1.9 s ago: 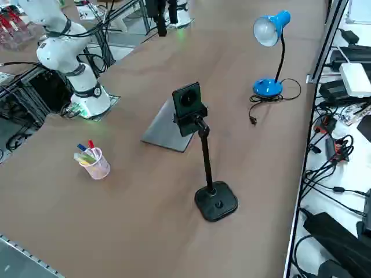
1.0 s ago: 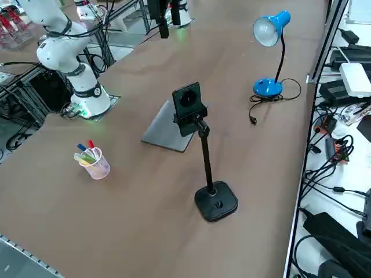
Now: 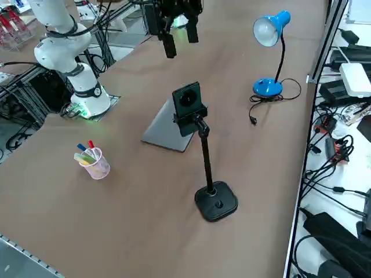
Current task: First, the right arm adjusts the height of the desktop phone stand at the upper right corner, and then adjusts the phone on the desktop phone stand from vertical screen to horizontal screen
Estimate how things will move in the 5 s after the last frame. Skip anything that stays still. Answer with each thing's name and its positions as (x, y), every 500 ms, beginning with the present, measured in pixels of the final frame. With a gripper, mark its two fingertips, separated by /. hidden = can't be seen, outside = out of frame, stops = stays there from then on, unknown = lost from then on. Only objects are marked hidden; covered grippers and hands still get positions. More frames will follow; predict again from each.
gripper: (172, 58)/(195, 44) (176, 71)/(202, 55) (189, 99)/(214, 83) (196, 117)/(216, 104) (192, 134)/(212, 122) (192, 134)/(211, 122) (192, 133)/(211, 121) (193, 136)/(211, 126) (196, 136)/(209, 128) (199, 135)/(208, 130) (200, 136)/(209, 131)

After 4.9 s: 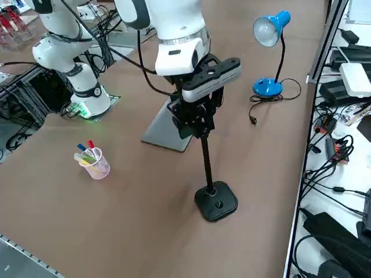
dark green smartphone: (189, 112) (190, 117) (190, 123) (191, 129) (192, 134) (193, 140) stops
black desktop phone stand: (208, 167) (208, 169) (208, 172) (208, 175) (209, 177) stops
gripper: (200, 135)/(209, 130) (200, 141)/(209, 136) (201, 144)/(210, 140) (202, 151)/(210, 147) (203, 158)/(211, 154) (204, 163)/(211, 159) (200, 167)/(213, 160) (190, 171)/(215, 159) (190, 159)/(215, 145) (202, 138)/(222, 122) (218, 120)/(229, 104)

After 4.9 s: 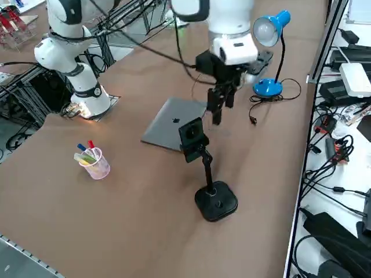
gripper: (216, 124)/(229, 108) (218, 128)/(223, 111) (217, 138)/(216, 123) (220, 133)/(211, 123) (214, 142)/(201, 131) (216, 145)/(200, 135) (215, 150)/(199, 142) (211, 153)/(197, 146) (206, 159)/(193, 151) (201, 162)/(189, 154) (198, 161)/(189, 155)

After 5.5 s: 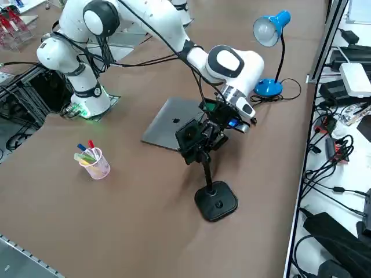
gripper: (196, 160)/(191, 157) (198, 158)/(195, 156) (201, 156)/(198, 153) (204, 154)/(201, 151) (206, 152)/(202, 149) (206, 149)/(202, 146) (205, 148)/(202, 145) (206, 147)/(203, 144) (207, 146)/(203, 142) stops

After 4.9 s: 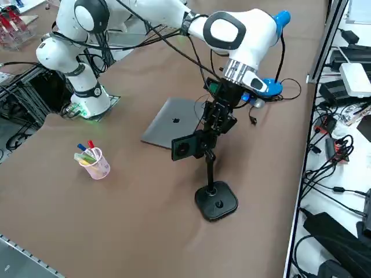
gripper: (207, 144)/(204, 141) (207, 144)/(204, 141) (207, 141)/(204, 138) (207, 140)/(204, 137) (207, 139)/(205, 137) (207, 138)/(205, 136) (206, 133)/(204, 130) (207, 130)/(202, 126) (215, 121)/(202, 110) (216, 98)/(207, 87) (211, 66)/(215, 52)

